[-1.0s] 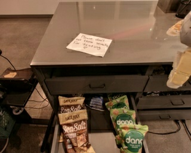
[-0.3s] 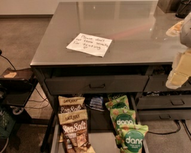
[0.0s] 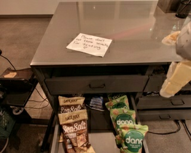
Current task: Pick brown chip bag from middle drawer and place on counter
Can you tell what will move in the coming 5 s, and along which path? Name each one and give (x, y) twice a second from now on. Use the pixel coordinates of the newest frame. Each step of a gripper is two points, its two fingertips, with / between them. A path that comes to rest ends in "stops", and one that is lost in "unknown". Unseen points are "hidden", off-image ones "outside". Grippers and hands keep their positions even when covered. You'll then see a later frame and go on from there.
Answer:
robot gripper: (163, 42)/(164, 95) (146, 58)/(143, 106) (135, 68)/(131, 114) (128, 76)/(122, 120) (120, 84)/(114, 125) (110, 90)/(105, 128) (100, 97)/(95, 131) (92, 102)/(88, 134) (85, 104)/(82, 136) (86, 105)/(83, 135) (88, 104)/(86, 133)

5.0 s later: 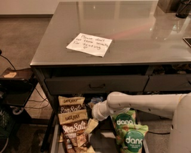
robot gripper: (88, 104)/(86, 133) (88, 104)/(86, 131) (83, 106)/(84, 131) (84, 110)/(83, 129) (82, 114)/(81, 129) (79, 117)/(79, 132) (77, 120)/(77, 134) (76, 120)/(76, 135) (75, 117)/(77, 136) (76, 121)/(76, 129) (77, 121)/(77, 124)

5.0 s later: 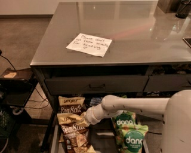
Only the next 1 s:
brown Late July chip bag: (76, 135) (79, 130) (84, 120)
robot gripper: (77, 121)/(77, 124) (79, 118)/(79, 122) (84, 112)/(84, 116)

